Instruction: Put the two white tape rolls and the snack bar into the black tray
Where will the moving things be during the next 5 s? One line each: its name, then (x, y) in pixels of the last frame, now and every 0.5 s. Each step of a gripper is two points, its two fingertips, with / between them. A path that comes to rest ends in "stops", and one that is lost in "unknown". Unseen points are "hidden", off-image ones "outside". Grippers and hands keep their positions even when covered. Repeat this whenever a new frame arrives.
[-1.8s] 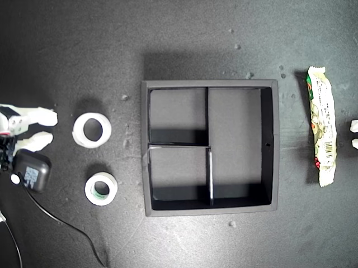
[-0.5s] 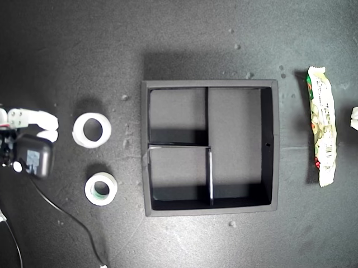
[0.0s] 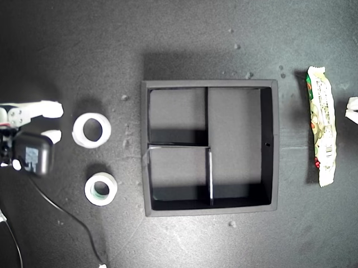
thin white tape roll: (92, 130) (92, 130) (92, 130) (92, 130) (89, 129) (85, 127) (99, 136) (129, 137) (143, 137) (167, 137) (171, 127)
green wrapped snack bar: (323, 126) (323, 126) (323, 126) (323, 126) (323, 126) (323, 126) (323, 126) (323, 125) (323, 128) (320, 155) (256, 168)
left gripper: (62, 111)/(60, 135) (61, 115)/(56, 142) (79, 131)/(67, 156) (94, 135)/(79, 159) (93, 133)/(82, 153) (88, 130)/(82, 145) (102, 141)/(93, 155) (131, 142)/(121, 158) (146, 141)/(136, 157) (169, 141)/(161, 156) (179, 131)/(169, 151)
right gripper: (347, 106)/(346, 113) (348, 98)/(346, 111) (348, 95)/(346, 109) (348, 95)/(346, 108) (344, 93)/(344, 114) (338, 90)/(341, 122) (321, 119)/(348, 137) (302, 119)/(329, 138) (307, 123)/(326, 140) (298, 157)/(324, 168) (239, 177)/(265, 186)

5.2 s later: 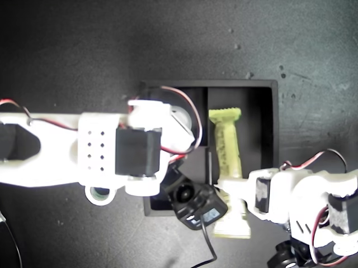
white tape roll with green core: (101, 189) (101, 189) (101, 189) (101, 189) (102, 188) (106, 191) (109, 194) (104, 200) (110, 201) (160, 195) (183, 191)
green wrapped snack bar: (230, 173) (227, 155) stops
left gripper: (182, 127)/(173, 149) (129, 160)/(113, 190) (96, 207)/(99, 230) (101, 190)/(104, 215) (102, 180)/(105, 205) (107, 185)/(108, 208) (110, 190)/(110, 211) (104, 195)/(106, 216) (111, 196)/(112, 215) (160, 191)/(160, 209) (184, 186)/(181, 205)
right gripper: (215, 185)/(241, 193) (241, 136)/(271, 157) (330, 140)/(341, 155) (330, 149)/(339, 163) (328, 151)/(337, 164) (326, 152)/(336, 166) (325, 154)/(335, 167) (324, 155)/(334, 168) (322, 159)/(332, 171) (318, 158)/(327, 170) (315, 157)/(324, 169)

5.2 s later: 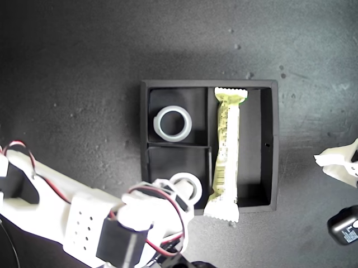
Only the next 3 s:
white tape roll with green core: (185, 190) (177, 192) (172, 187) stops
left gripper: (187, 185)/(183, 204) (186, 186)/(180, 208) (133, 158)/(129, 180) (55, 127)/(52, 139) (51, 127)/(49, 137) (53, 125)/(52, 136) (54, 126)/(52, 136)
right gripper: (314, 157)/(323, 169) (317, 154)/(325, 166) (328, 147)/(335, 159) (343, 132)/(345, 142) (343, 119)/(343, 129) (350, 118)/(352, 133) (350, 118)/(352, 133)

